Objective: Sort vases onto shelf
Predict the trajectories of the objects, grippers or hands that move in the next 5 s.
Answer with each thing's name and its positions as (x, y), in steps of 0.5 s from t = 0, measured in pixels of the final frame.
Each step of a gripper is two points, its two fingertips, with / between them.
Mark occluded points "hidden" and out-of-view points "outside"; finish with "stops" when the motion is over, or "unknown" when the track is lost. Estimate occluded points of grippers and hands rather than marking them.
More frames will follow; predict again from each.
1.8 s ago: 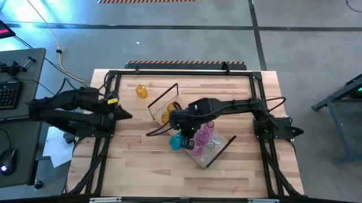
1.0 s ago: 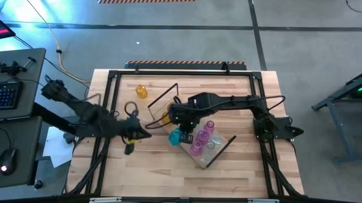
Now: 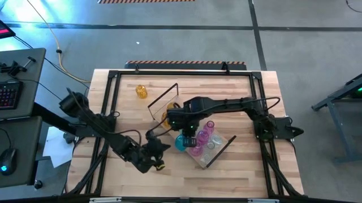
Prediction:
robot's left gripper: (171, 147)/(171, 147) (176, 147)/(176, 147) (179, 145)/(179, 145) (179, 145)/(179, 145) (181, 147)/(181, 147) (181, 147)/(181, 147) (180, 147)/(180, 147) (180, 147)/(180, 147) stops
robot's right gripper: (186, 135)/(186, 135) (183, 135)/(183, 135) (182, 132)/(182, 132) (182, 134)/(182, 133) (183, 134)/(183, 133) (180, 135)/(180, 133) (180, 136)/(180, 132) (181, 136)/(181, 133) (180, 133)/(181, 130) (180, 131)/(181, 127) (176, 128)/(177, 124)

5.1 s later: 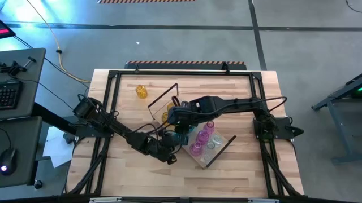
robot's left gripper: (180, 143)/(180, 143) (180, 144)/(180, 144) (175, 148)/(175, 148) (146, 115)/(146, 115) (130, 96)/(130, 96) (135, 79)/(135, 79) (142, 79)/(142, 79) (138, 79)/(140, 80) (135, 80)/(137, 82) (137, 83)/(139, 86) (141, 86)/(143, 88)
robot's right gripper: (176, 129)/(176, 125) (175, 129)/(175, 125) (176, 125)/(177, 121) (179, 113)/(180, 109) (175, 105)/(177, 101) (173, 88)/(175, 85) (179, 92)/(180, 88) (184, 87)/(185, 83) (183, 87)/(185, 84) (180, 88)/(181, 84) (180, 89)/(181, 86)

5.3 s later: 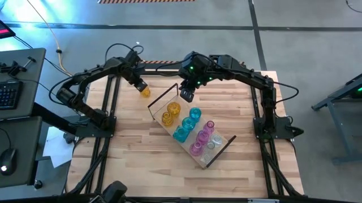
amber glass vase: (145, 90) (151, 77) (158, 63) (172, 66) (183, 85) (185, 94) (185, 96) (185, 96) (186, 98) stops
robot's left gripper: (142, 86)/(143, 87) (142, 81)/(143, 82) (148, 55)/(148, 55) (167, 62)/(168, 63) (183, 83)/(183, 84) (181, 87)/(181, 87) (183, 91)/(183, 92) (182, 91)/(183, 91) (183, 92)/(183, 93) stops
robot's right gripper: (180, 89)/(181, 86) (180, 90)/(182, 87) (187, 88)/(189, 85) (204, 71)/(206, 68) (210, 73)/(211, 72) (207, 75)/(207, 75) (203, 82)/(203, 82) (198, 91)/(198, 91) (192, 94)/(192, 94) (191, 97)/(191, 97) (190, 100)/(190, 100)

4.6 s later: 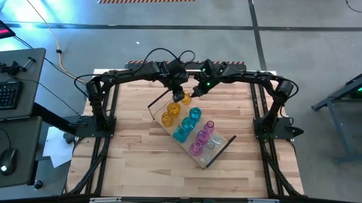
robot's right gripper: (191, 97)/(191, 97) (190, 100)/(190, 100) (189, 102)/(189, 102) stops

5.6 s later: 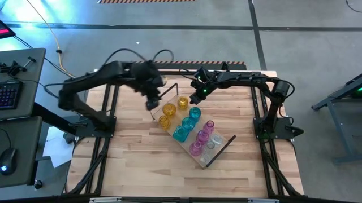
robot's left gripper: (161, 93)/(163, 98) (148, 112)/(151, 117) (153, 125)/(156, 128) (161, 132)/(165, 135) (163, 128)/(167, 130) (162, 128)/(166, 130) (166, 129)/(169, 132) (168, 126)/(171, 128) stops

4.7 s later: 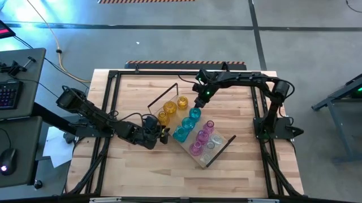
robot's left gripper: (167, 127)/(170, 129) (167, 127)/(170, 129) (167, 127)/(171, 129) (167, 127)/(171, 129) (167, 127)/(171, 129) (167, 126)/(171, 128) (166, 123)/(170, 124) (166, 123)/(169, 125) (167, 125)/(171, 126) (168, 119)/(171, 121) (151, 105)/(154, 108)
robot's right gripper: (194, 108)/(194, 108) (190, 110)/(190, 110) (187, 107)/(187, 107) (186, 107)/(186, 107) (185, 106)/(185, 106) (184, 105)/(184, 105) (184, 105)/(184, 105) (184, 105)/(184, 105) (185, 103)/(185, 103) (190, 93)/(190, 93) (216, 75)/(216, 75)

